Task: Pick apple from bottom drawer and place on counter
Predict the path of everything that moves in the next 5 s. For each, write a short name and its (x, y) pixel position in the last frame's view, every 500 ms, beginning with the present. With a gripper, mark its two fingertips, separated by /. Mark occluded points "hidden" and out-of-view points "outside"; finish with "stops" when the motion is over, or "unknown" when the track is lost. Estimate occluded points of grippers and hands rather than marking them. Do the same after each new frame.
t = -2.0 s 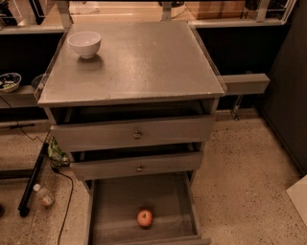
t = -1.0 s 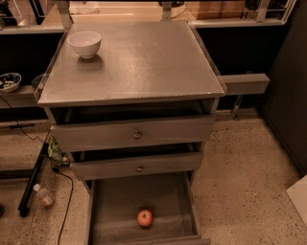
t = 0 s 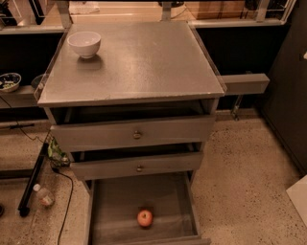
white robot gripper with yellow fingers: (304, 57)/(305, 132) (295, 66)/(305, 140) (283, 77)/(302, 149) (269, 90)/(294, 159) (256, 102)/(287, 169) (250, 110)/(281, 175) (244, 117)/(275, 182) (239, 119)/(264, 182) (234, 120)/(256, 178) (222, 129)/(241, 187) (216, 137)/(234, 194)

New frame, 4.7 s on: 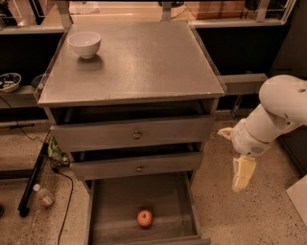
white robot gripper with yellow fingers: (218, 133)/(236, 189) (215, 139)/(232, 196) (210, 145)/(226, 199) (203, 150)/(217, 202) (197, 155)/(209, 204) (193, 158)/(206, 208) (188, 161)/(202, 212) (176, 167)/(191, 217) (175, 167)/(188, 215) (172, 168)/(184, 215) (170, 171)/(180, 217)

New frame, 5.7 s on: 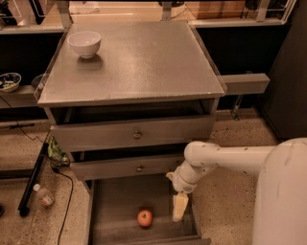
white robot gripper with yellow fingers: (167, 175)/(176, 220) (166, 176)/(174, 220) (165, 177)/(172, 221) (166, 179)/(171, 221) (165, 182)/(170, 224) (163, 184)/(165, 226) (161, 185)/(161, 226) (159, 187)/(158, 227) (157, 191)/(155, 230) (153, 194)/(151, 233) (150, 197)/(148, 234)

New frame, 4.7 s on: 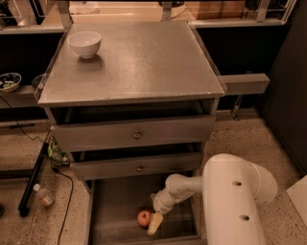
white robot gripper with yellow fingers: (152, 195)/(150, 234) (149, 197)/(147, 235) (148, 199)/(145, 235) (145, 202)/(143, 237) (142, 206)/(141, 236) (140, 214)/(140, 231) (140, 214)/(140, 231) (139, 214)/(140, 230) (139, 213)/(139, 230) (139, 212)/(140, 229) (141, 209)/(141, 227)

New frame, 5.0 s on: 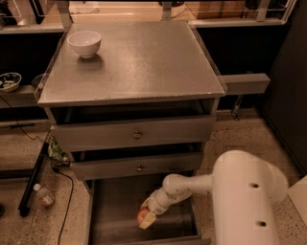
red apple: (144, 217) (146, 212) (147, 210) (151, 203) (155, 194) (157, 191) (162, 180) (165, 175) (166, 173) (170, 163) (177, 150)
white robot gripper with yellow fingers: (141, 209)/(141, 227) (142, 203)/(143, 223) (142, 201)/(143, 221) (147, 193)/(147, 214) (152, 184)/(151, 206) (153, 181)/(153, 203) (158, 170)/(157, 194) (161, 165)/(160, 190) (163, 162)/(161, 188) (166, 152)/(164, 178) (173, 137)/(170, 165)

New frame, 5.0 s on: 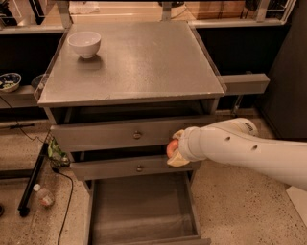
red apple: (177, 150) (177, 148) (179, 141) (179, 136) (181, 126) (183, 115) (184, 107) (189, 98) (197, 77) (195, 76) (193, 73)
white robot gripper with yellow fingers: (173, 137)/(170, 165) (173, 135)/(171, 163) (175, 129)/(173, 157) (174, 124)/(174, 153) (175, 114)/(176, 142) (176, 103)/(179, 131) (176, 95)/(180, 123) (180, 86)/(185, 114) (187, 65)/(193, 92) (186, 64)/(192, 91) (183, 63)/(190, 88)

